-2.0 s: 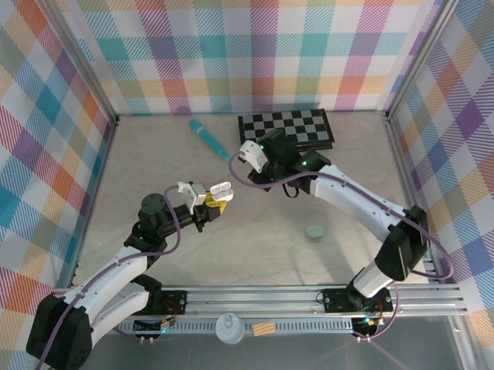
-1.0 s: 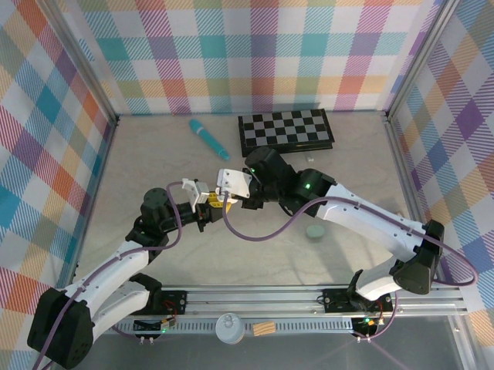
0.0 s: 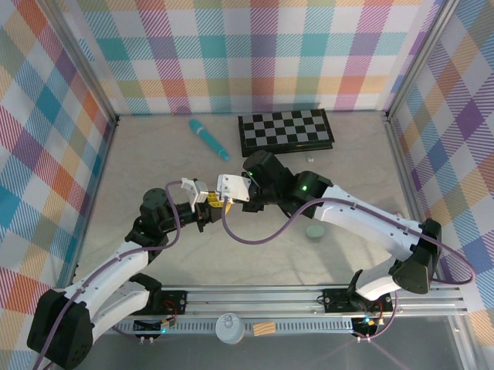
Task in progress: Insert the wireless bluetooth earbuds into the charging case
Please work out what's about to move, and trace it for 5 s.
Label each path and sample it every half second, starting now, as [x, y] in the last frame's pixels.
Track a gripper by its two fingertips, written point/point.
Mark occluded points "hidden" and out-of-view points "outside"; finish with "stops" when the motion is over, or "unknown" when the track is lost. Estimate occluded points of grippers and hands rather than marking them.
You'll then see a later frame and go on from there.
white charging case: [226, 195] [226, 195] [222, 186] [217, 186] [214, 186] [214, 187] [215, 187] [215, 188] [219, 190] [231, 198] [238, 202]
white earbud: hidden hidden [228, 187] [223, 187] [220, 188] [220, 188] [221, 189] [221, 189] [225, 192] [237, 201] [243, 205]
robot's left gripper: [228, 200]/[230, 204] [228, 200]/[230, 204] [224, 193]/[226, 196] [214, 191]/[217, 194] [216, 192]/[218, 196] [216, 194]/[218, 197] [216, 194]/[218, 197] [216, 194]/[219, 197] [219, 196]/[222, 200] [232, 204]/[234, 208] [238, 210]/[239, 214]
robot's right gripper: [235, 193]/[235, 188] [233, 198]/[234, 183] [247, 174]/[256, 160] [233, 183]/[244, 183] [209, 191]/[216, 192] [207, 193]/[212, 194] [206, 192]/[210, 193] [209, 192]/[213, 193] [254, 181]/[257, 181] [272, 182]/[276, 180] [259, 193]/[261, 189]

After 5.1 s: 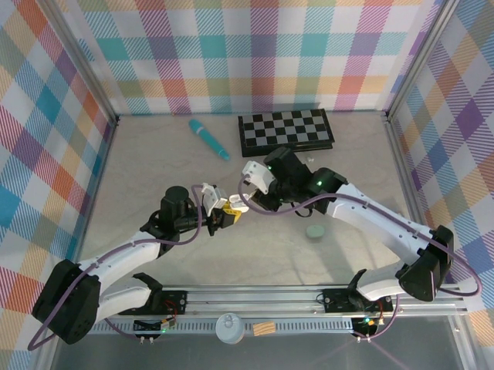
white charging case: [239, 203] [239, 203] [238, 202] [238, 202] [239, 201] [241, 200] [241, 202] [241, 203] [241, 204] [240, 206] [245, 193]
robot's left gripper: [239, 209]/[240, 212] [241, 209]/[242, 213] [241, 209]/[242, 212] [241, 209]/[242, 212] [240, 209]/[242, 213] [240, 207]/[242, 211] [240, 207]/[242, 211] [240, 207]/[242, 211] [241, 207]/[242, 211] [241, 210]/[242, 214] [233, 194]/[243, 220]
robot's right gripper: [255, 196]/[257, 192] [240, 201]/[242, 197] [239, 202]/[240, 198] [240, 204]/[241, 200] [235, 208]/[237, 199] [247, 200]/[254, 182] [235, 182]/[247, 172] [240, 195]/[250, 183] [248, 215]/[253, 196] [244, 213]/[245, 207] [247, 201]/[249, 197]

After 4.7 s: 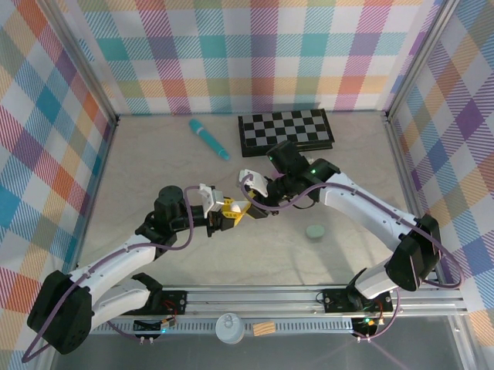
white charging case: [240, 206] [249, 185] hidden hidden hidden [244, 187] stops
mint green charging case: [315, 231] [315, 231] [315, 231] [315, 231] [315, 231] [315, 231] [315, 231] [313, 231] [297, 215] [287, 200] [286, 199]
robot's left gripper: [241, 208]/[242, 215] [221, 190]/[236, 215] [201, 186]/[224, 205] [211, 193]/[231, 213] [271, 215]/[281, 241] [303, 221]/[311, 245] [311, 225]/[316, 238] [311, 229]/[313, 237] [288, 200]/[292, 208] [284, 196]/[287, 206] [284, 197]/[288, 207]
robot's right gripper: [244, 213]/[245, 207] [250, 192]/[253, 189] [242, 196]/[246, 195] [245, 189]/[261, 186] [303, 187]/[323, 191] [324, 192]/[344, 200] [323, 196]/[343, 204] [323, 196]/[342, 204] [304, 189]/[313, 199] [296, 190]/[298, 200] [291, 195]/[291, 199]

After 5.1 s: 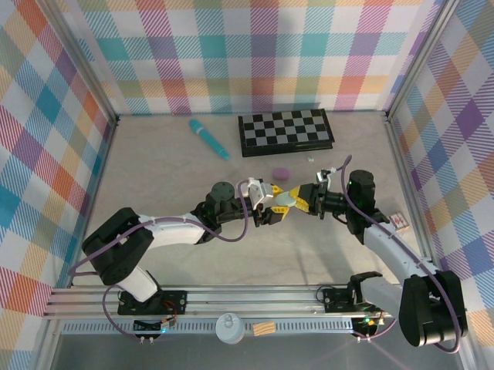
mint green charging case: [286, 199] [286, 192] [286, 191] [286, 190] [286, 190] [286, 191] [285, 189] [284, 188] [284, 188] [277, 187] [269, 187]
robot's left gripper: [284, 194]/[289, 209] [284, 187]/[289, 202] [285, 189]/[290, 203] [285, 188]/[290, 201] [286, 191]/[289, 200] [286, 190]/[290, 201] [285, 187]/[290, 200] [285, 186]/[290, 198] [286, 187]/[289, 197] [274, 185]/[277, 194] [271, 187]/[274, 195]
robot's right gripper: [291, 194]/[291, 198] [292, 186]/[292, 190] [292, 185]/[292, 189] [291, 186]/[291, 189] [291, 186]/[291, 190] [291, 187]/[291, 191] [290, 183]/[290, 187] [289, 183]/[289, 187] [290, 181]/[289, 189] [287, 183]/[298, 182] [270, 198]/[286, 181]

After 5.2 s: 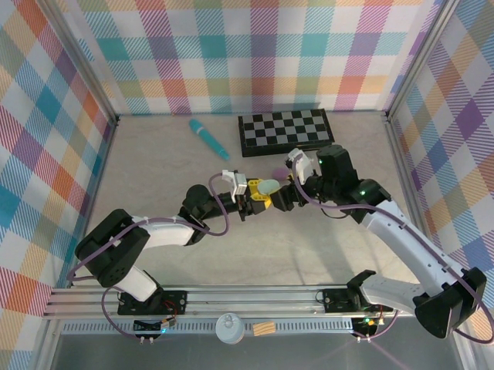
mint green charging case: [268, 187] [266, 185] [265, 185] [265, 184] [260, 187] stops
robot's left gripper: [270, 188]/[273, 196] [269, 186]/[272, 195] [269, 188]/[271, 197] [269, 189]/[271, 198] [263, 191]/[265, 199] stops
robot's right gripper: [271, 194]/[287, 179] [270, 191]/[287, 177] [268, 182]/[285, 168] [267, 179]/[284, 166] [301, 158]/[319, 155] [307, 165]/[325, 168] [307, 158]/[316, 155] [306, 159]/[312, 155] [307, 158]/[311, 156] [307, 160]/[311, 158] [305, 163]/[309, 162]

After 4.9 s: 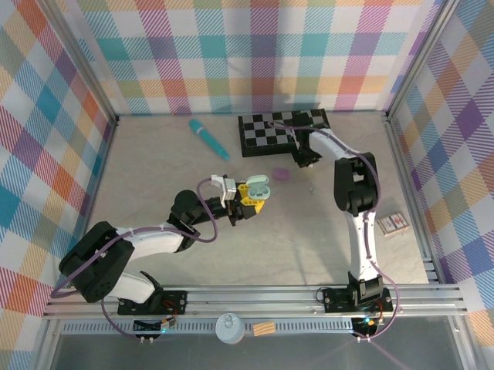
mint green charging case: [258, 187] [257, 188] [256, 188] [255, 189] [256, 183] [258, 177] stops
mint green earbud: [310, 165] hidden [297, 180] [294, 175] [291, 176] [271, 175] [255, 175] stops
robot's left gripper: [260, 191]/[263, 200] [258, 191]/[261, 200] [258, 191]/[261, 200] [257, 192]/[260, 201] [257, 188]/[261, 196] [258, 180]/[263, 188] stops
robot's right gripper: [305, 163]/[309, 162] [304, 166]/[307, 167] [296, 174]/[298, 177] [295, 169]/[296, 173] [296, 167]/[296, 171] [273, 170]/[274, 173] [256, 169]/[258, 172] [253, 172]/[256, 174] [253, 172]/[257, 175] [262, 168]/[269, 172] [309, 184]/[320, 189]

